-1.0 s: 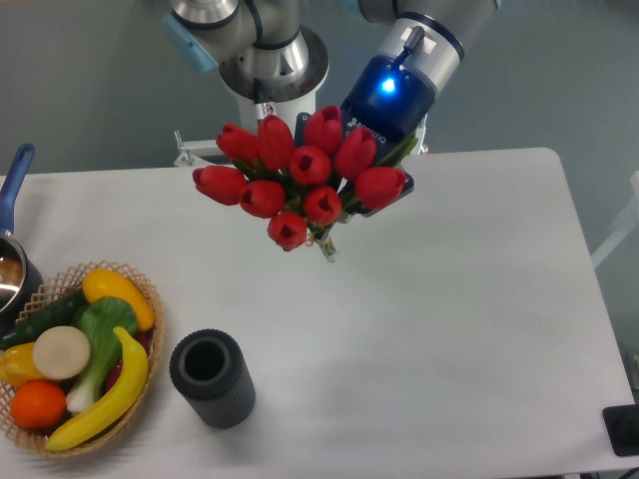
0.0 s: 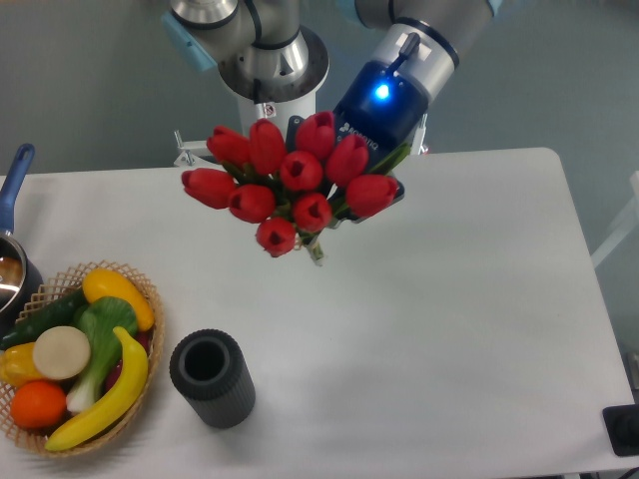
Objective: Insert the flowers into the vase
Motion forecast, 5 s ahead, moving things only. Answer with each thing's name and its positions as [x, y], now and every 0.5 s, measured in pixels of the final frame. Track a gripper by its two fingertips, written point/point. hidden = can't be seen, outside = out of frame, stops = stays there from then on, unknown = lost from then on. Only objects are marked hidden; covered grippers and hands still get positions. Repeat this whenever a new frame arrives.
red tulip bouquet: [294, 184] [241, 210] [211, 212] [207, 239] [203, 267] [199, 294] [197, 303] [198, 311] [200, 317] [203, 326] [208, 330]
gripper: [312, 243]/[285, 224] [264, 273]/[239, 252] [215, 282]/[195, 256] [195, 313]/[177, 285] [206, 336]/[188, 309] [196, 351]/[179, 323] [195, 355]/[179, 328] [196, 356]/[181, 330] [199, 362]/[185, 337] [204, 368]/[191, 344] [207, 371]/[193, 347]

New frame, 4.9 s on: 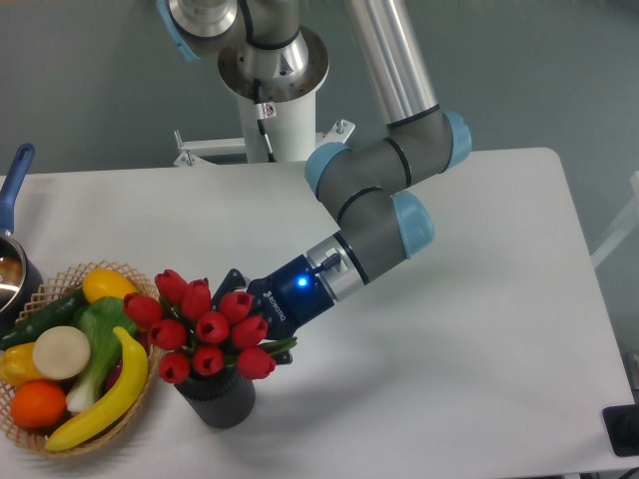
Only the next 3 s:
red tulip bouquet: [205, 330] [218, 328] [228, 329] [200, 335] [183, 329] [178, 326] [178, 325]
gripper: [207, 370]/[193, 346] [208, 374]/[193, 347] [210, 375]/[192, 343] [222, 382]/[191, 327] [223, 378]/[190, 319] [253, 347]/[215, 297] [355, 283]/[305, 252]

